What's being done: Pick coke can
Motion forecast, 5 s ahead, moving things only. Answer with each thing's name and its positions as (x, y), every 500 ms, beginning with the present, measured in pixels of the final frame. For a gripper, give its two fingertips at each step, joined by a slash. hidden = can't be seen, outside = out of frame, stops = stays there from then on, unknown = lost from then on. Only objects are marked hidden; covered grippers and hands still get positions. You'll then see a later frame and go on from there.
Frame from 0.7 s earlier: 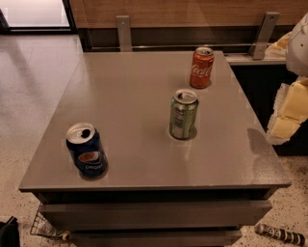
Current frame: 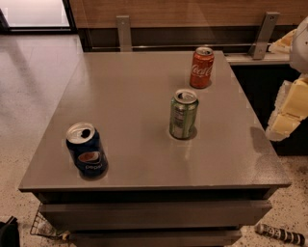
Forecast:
robot gripper: (272, 137)/(270, 48) (263, 121)/(276, 46) (253, 106)/(281, 44) (244, 94)/(282, 44) (237, 91)/(275, 46) (226, 86)/(262, 47) (214, 77)/(244, 44) (206, 72)/(232, 44) (199, 72)/(222, 49) (194, 69)/(211, 53) (192, 66)/(205, 55)

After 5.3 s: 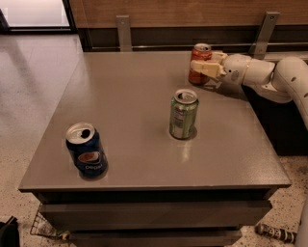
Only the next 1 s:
red coke can: (200, 64) (201, 61) (205, 53)
robot gripper: (192, 65)/(203, 55) (193, 62)/(204, 52) (196, 54)/(207, 44)

